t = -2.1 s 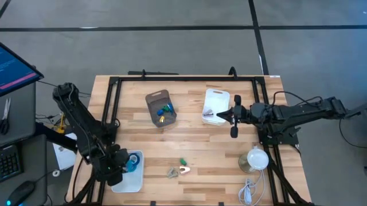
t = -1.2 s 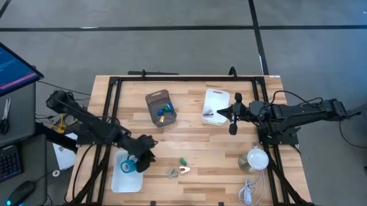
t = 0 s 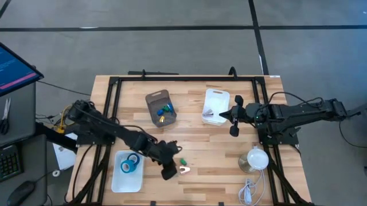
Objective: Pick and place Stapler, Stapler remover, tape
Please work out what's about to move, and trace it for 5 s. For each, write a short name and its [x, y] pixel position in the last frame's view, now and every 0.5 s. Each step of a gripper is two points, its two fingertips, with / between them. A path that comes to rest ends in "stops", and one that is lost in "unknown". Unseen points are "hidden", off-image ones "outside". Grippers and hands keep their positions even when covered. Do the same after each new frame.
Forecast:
gray staple remover: hidden hidden [173, 173] [173, 173] [173, 173] hidden hidden hidden [175, 156] [170, 129] [179, 116]
robot's left gripper: [175, 166]/[175, 166] [171, 167]/[171, 167] [165, 168]/[167, 171] [168, 165]/[170, 169] [170, 166]/[172, 170] [170, 169]/[172, 172] [170, 169]/[171, 172] [171, 171]/[171, 171] [175, 160]/[175, 160] [168, 128]/[168, 128] [168, 108]/[168, 109]

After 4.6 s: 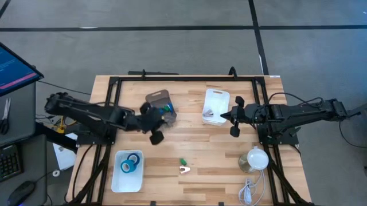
gray staple remover: [169, 122] [181, 114] [193, 106] [204, 107] [207, 110] [208, 111] [211, 115] stops
robot's left gripper: [166, 122]/[166, 122] [170, 108]/[170, 108] [191, 103]/[191, 103] [203, 105]/[203, 106] [204, 109]/[204, 109] [204, 110]/[205, 110] [205, 107]/[206, 111] [204, 107]/[204, 107] [196, 110]/[196, 110] [184, 116]/[184, 116] [184, 117]/[184, 118]
robot's right gripper: [221, 115]/[221, 115] [221, 112]/[221, 112] [222, 109]/[222, 109] [223, 108]/[223, 108] [223, 107]/[223, 107] [223, 107]/[223, 107] [223, 107]/[223, 107] [222, 106]/[222, 106] [222, 106]/[222, 106] [222, 105]/[222, 105] [223, 103]/[223, 103]

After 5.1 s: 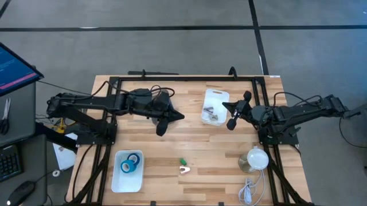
robot's left gripper: [184, 117]/[184, 117] [183, 117]/[183, 117] [170, 127]/[170, 127] [164, 147]/[164, 148] [173, 154]/[173, 154] [178, 155]/[178, 155] [180, 152]/[180, 152] [182, 159]/[182, 159] [186, 159]/[184, 161] [186, 157]/[184, 160] [184, 160]/[181, 163]
robot's right gripper: [223, 103]/[223, 103] [223, 103]/[223, 103] [218, 114]/[218, 114] [213, 113]/[213, 113] [209, 115]/[209, 115] [210, 116]/[210, 116] stops

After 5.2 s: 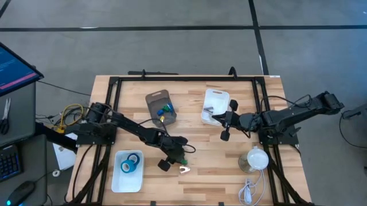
green mini stapler: [184, 162] [187, 162] [187, 162] [187, 162] [187, 162] [187, 158] [188, 148] [190, 138] [183, 130] [174, 122] [166, 114]
robot's left gripper: [183, 160]/[181, 164] [187, 157]/[184, 161] [188, 161]/[186, 165] [189, 156]/[188, 160] [188, 158]/[188, 162] [188, 159]/[188, 160] [190, 156]/[190, 156] [192, 139]/[192, 139] [177, 117]/[177, 117] [164, 109]/[164, 109] [164, 109]/[164, 109]

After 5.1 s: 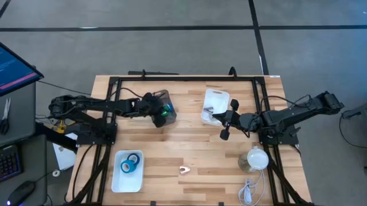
pale pink staple remover: [185, 170] [185, 170] [185, 170] [185, 170] [185, 170] [185, 170] [185, 170] [185, 170] [185, 170] [185, 171] [193, 152]
robot's left gripper: [164, 108]/[165, 109] [170, 110]/[170, 110] [175, 135]/[175, 135] [186, 152]/[186, 152] [184, 157]/[183, 159] [181, 160]/[180, 166] [183, 162]/[182, 167] [183, 163]/[183, 167] [184, 164]/[184, 168] [185, 169]/[185, 170] [192, 152]/[192, 152]

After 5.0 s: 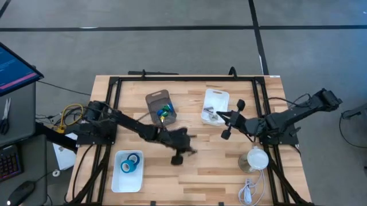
pale pink staple remover: [193, 152] [201, 117] [209, 112] [209, 111] [209, 108] stops
white staple remover: [208, 110] [208, 110] [208, 110] [208, 112] [208, 115] stops
robot's left gripper: [192, 152]/[192, 152] [201, 116]/[201, 116] [208, 112]/[208, 112] [209, 110]/[209, 110] [208, 107]/[209, 110] [203, 111]/[203, 111] [164, 111]/[164, 111] [144, 113]/[144, 113] [146, 115]/[146, 115] stops
robot's right gripper: [216, 113]/[216, 113] [225, 111]/[225, 111] [225, 111]/[225, 111] [225, 111]/[225, 111] [225, 111]/[226, 111] [223, 122]/[223, 122] [227, 115]/[227, 115] [237, 111]/[237, 111] [236, 119]/[236, 119] [231, 126]/[231, 126] [212, 122]/[212, 122]

